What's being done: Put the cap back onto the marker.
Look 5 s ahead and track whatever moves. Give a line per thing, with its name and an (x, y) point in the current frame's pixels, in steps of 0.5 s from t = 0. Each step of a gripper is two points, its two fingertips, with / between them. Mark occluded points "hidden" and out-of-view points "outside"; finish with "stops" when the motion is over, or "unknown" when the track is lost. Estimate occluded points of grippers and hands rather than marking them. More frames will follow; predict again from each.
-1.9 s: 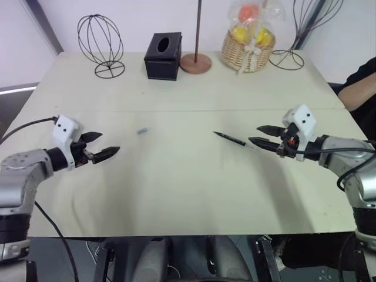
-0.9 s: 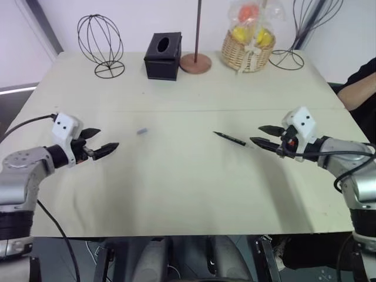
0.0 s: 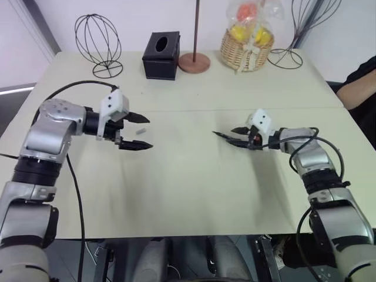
black marker: (233, 140) (233, 140) (233, 140) (230, 118) (214, 125) (217, 125) (219, 125) (220, 126) (222, 125) (234, 120) (222, 122)
translucent gray marker cap: (142, 132) (142, 132) (142, 132) (142, 132) (142, 132) (142, 132) (142, 132) (142, 132) (142, 131) (150, 115) (170, 118)
left gripper: (150, 122)/(153, 146) (151, 127)/(154, 151) (152, 129)/(155, 154) (120, 110)/(130, 131) (121, 118)/(133, 135) (129, 122)/(141, 137) (136, 125)/(147, 138) (140, 129)/(146, 136) (142, 130)/(145, 133) (149, 113)/(152, 118) (170, 115)/(171, 121)
right gripper: (230, 130)/(225, 140) (225, 134)/(222, 140) (224, 136)/(223, 139) (220, 113)/(219, 118) (203, 119)/(202, 124) (206, 119)/(205, 124) (209, 119)/(207, 125) (210, 120)/(208, 125) (211, 119)/(209, 124) (223, 115)/(222, 120) (211, 118)/(210, 124)

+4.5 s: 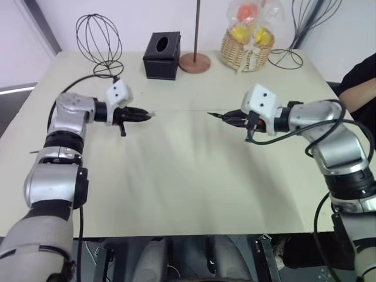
black marker: (234, 120) (222, 122) (217, 123) stops
translucent gray marker cap: (150, 115) (170, 118) (182, 117) (183, 120) (183, 119) (184, 120) (181, 119) stops
left gripper: (149, 113)/(152, 118) (170, 115)/(171, 121) (182, 114)/(182, 120) (183, 117)/(183, 123) (183, 117)/(183, 123) (184, 117)/(185, 123) (181, 116)/(181, 122) stops
right gripper: (223, 115)/(222, 120) (211, 118)/(210, 124) (207, 119)/(205, 125) stops

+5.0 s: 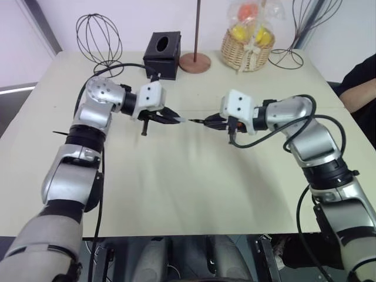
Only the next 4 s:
black marker: (216, 123) (215, 123) (216, 123) (219, 125) (221, 125) (219, 125) (221, 124) (247, 123) (252, 152)
translucent gray marker cap: (180, 119) (183, 120) (190, 120) (194, 122) (196, 122) (195, 122) (197, 119) (229, 111) (236, 136)
left gripper: (180, 116)/(180, 122) (183, 117)/(184, 123) (191, 117)/(191, 123) (195, 119)/(195, 125) (197, 119)/(197, 124) (197, 119)/(196, 125) (193, 114)/(191, 131) (167, 119)/(168, 134) (148, 120)/(158, 129)
right gripper: (205, 119)/(203, 124) (205, 119)/(203, 124) (206, 119)/(204, 125) (208, 121)/(207, 126) (209, 121)/(208, 126) (209, 120)/(208, 126) (211, 119)/(209, 124) (244, 113)/(239, 119) (268, 127)/(254, 136)

